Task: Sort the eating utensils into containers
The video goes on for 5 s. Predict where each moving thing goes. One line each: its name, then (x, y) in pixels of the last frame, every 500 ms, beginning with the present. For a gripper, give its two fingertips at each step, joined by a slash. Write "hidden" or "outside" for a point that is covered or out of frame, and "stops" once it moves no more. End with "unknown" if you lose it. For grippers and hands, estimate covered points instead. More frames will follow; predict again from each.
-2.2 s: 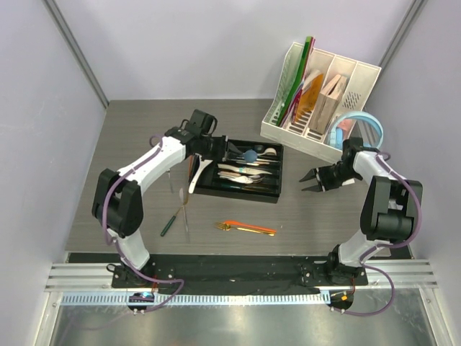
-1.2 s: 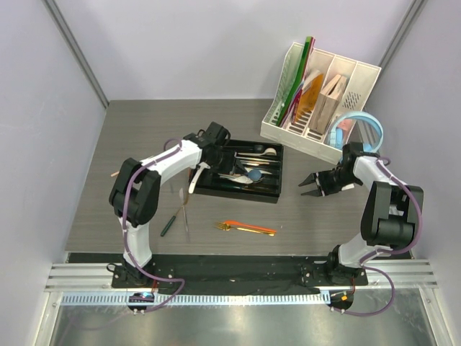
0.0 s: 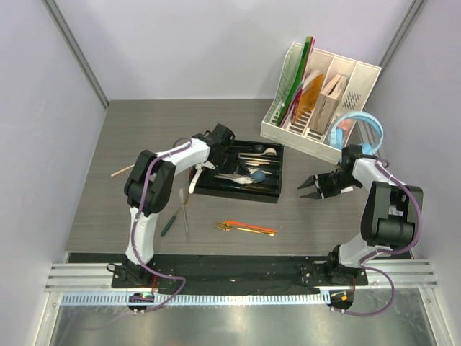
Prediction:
green-handled gold utensil: (174, 216) (174, 216) (174, 216) (174, 216) (174, 216) (174, 216) (174, 216) (173, 217) (170, 219) (167, 215) (164, 208)
long silver fork: (184, 213) (184, 213) (184, 213) (184, 213) (184, 213) (184, 213) (184, 213) (183, 214) (178, 218) stops
robot's left gripper: (248, 175)/(248, 173) (248, 171)/(249, 167) (236, 154)/(237, 147) (176, 159)/(180, 153) (157, 211)/(167, 206) (159, 215)/(169, 211) (166, 220)/(176, 217) (167, 226)/(177, 224) (172, 230)/(172, 230) (170, 222)/(170, 222) (164, 217)/(165, 216)
robot's right gripper: (300, 189)/(302, 197) (299, 189)/(301, 197) (299, 186)/(301, 193) (301, 177)/(303, 184) (300, 178)/(303, 185) (300, 180)/(302, 188) stops

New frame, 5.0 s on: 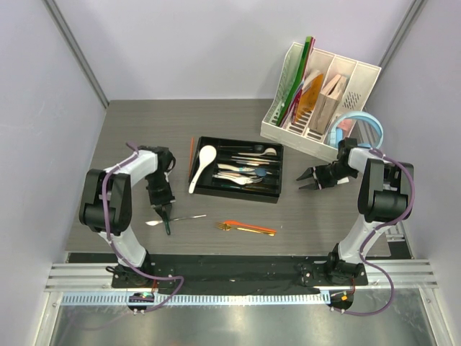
green-handled gold utensil: (165, 212) (160, 173) (173, 162) (181, 157) (187, 151) (187, 157) (185, 166) (184, 169) (186, 170) (186, 165) (181, 162)
robot's left gripper: (166, 220)/(167, 220) (157, 180)/(158, 180) (170, 161)/(171, 161) (181, 167)/(182, 167) (184, 159)/(185, 159) (184, 165)/(185, 165) (182, 174)/(183, 174) (184, 175)/(185, 176) (185, 176)/(186, 177) (185, 171)/(186, 171) (173, 170)/(173, 170)
robot's right gripper: (298, 181)/(300, 188) (298, 181)/(300, 188) (298, 179)/(300, 186) (298, 181)/(300, 188) (294, 180)/(296, 187) (288, 150)/(292, 159) (283, 171)/(287, 179) (281, 176)/(285, 184) (280, 178)/(284, 186) (277, 170)/(282, 178) (279, 162)/(286, 170)

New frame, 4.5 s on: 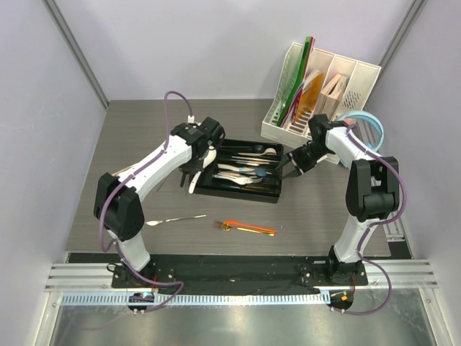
blue spoon: (249, 169) (249, 169) (249, 167) (246, 166) (238, 176) (232, 179) (236, 175) (237, 168) (234, 164) (231, 162) (230, 162)
green-handled gold utensil: (187, 165) (181, 162) (177, 163) (176, 167) (171, 168) (169, 169) (165, 169) stops
black cutlery tray: (237, 169) (237, 169) (239, 166) (240, 163) (232, 172) (227, 175) (233, 171) (236, 163) (235, 158) stops
large white spoon: (202, 167) (202, 167) (204, 160) (207, 150) (205, 153) (203, 152) (216, 143) (225, 135) (228, 130) stops
robot's left gripper: (185, 171)/(186, 171) (173, 170)/(173, 170) (177, 170)/(178, 170) (177, 174)/(178, 174) (171, 175)/(172, 175) (169, 175)/(170, 175) (165, 174)/(166, 174) stops
robot's right gripper: (277, 170)/(282, 178) (279, 162)/(286, 170) (276, 174)/(283, 179) (278, 187)/(278, 187) (269, 196)/(269, 196) (258, 201)/(258, 201) (254, 201)/(254, 201) (245, 193)/(245, 194) (239, 194)/(239, 194) (232, 191)/(232, 193) (239, 176)/(242, 185)

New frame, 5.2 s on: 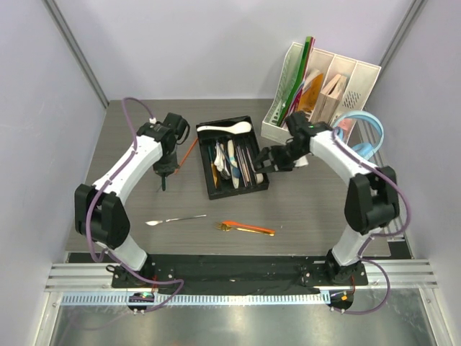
green-handled gold utensil: (163, 169) (167, 163) (183, 153) (209, 143) (209, 142) (209, 142) (209, 142) (209, 142) (210, 147) (212, 159) (213, 169)
robot's left gripper: (163, 175)/(164, 174) (166, 175)/(167, 175) (190, 161)/(191, 161) (210, 152)/(211, 152) (217, 149)/(218, 149) (214, 147)/(215, 147) (214, 146)/(214, 146) (214, 147)/(215, 147) (216, 150)/(217, 150) (212, 163)/(213, 163) (214, 176)/(215, 176)
robot's right gripper: (253, 165)/(256, 174) (276, 175)/(279, 184) (287, 187)/(289, 194) (290, 189)/(293, 195) (295, 186)/(298, 192) (296, 184)/(298, 190) stops

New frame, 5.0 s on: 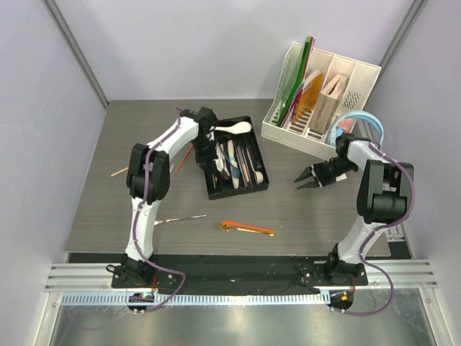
robot's left gripper: (214, 175)/(215, 175) (213, 180)/(217, 179) (209, 165)/(216, 163) (226, 158)/(230, 157) (229, 162)/(233, 161) (231, 165)/(233, 164) (232, 165)/(232, 165) (232, 166)/(236, 165) (235, 165)/(235, 165) (233, 158)/(233, 158) (227, 162)/(227, 162)
robot's right gripper: (296, 182)/(298, 188) (296, 183)/(298, 188) (296, 183)/(298, 188) (296, 183)/(298, 189) (296, 185)/(298, 191) (296, 188)/(298, 193) (296, 189)/(298, 194) (295, 190)/(298, 195) stops

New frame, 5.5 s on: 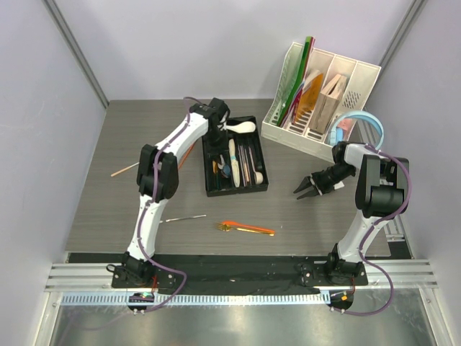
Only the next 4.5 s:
robot's left gripper: (223, 164)/(227, 163) (216, 162)/(222, 161) (186, 201)/(193, 201) (193, 214)/(199, 215) (218, 209)/(223, 213) (231, 215)/(234, 220) (238, 222)/(241, 228) (237, 229)/(240, 234) stops
robot's right gripper: (295, 193)/(298, 198) (296, 192)/(298, 197) (301, 182)/(304, 187) (297, 194)/(301, 199) (297, 197)/(302, 202) (298, 199)/(303, 204) (297, 208)/(302, 212) (296, 211)/(301, 215) stops

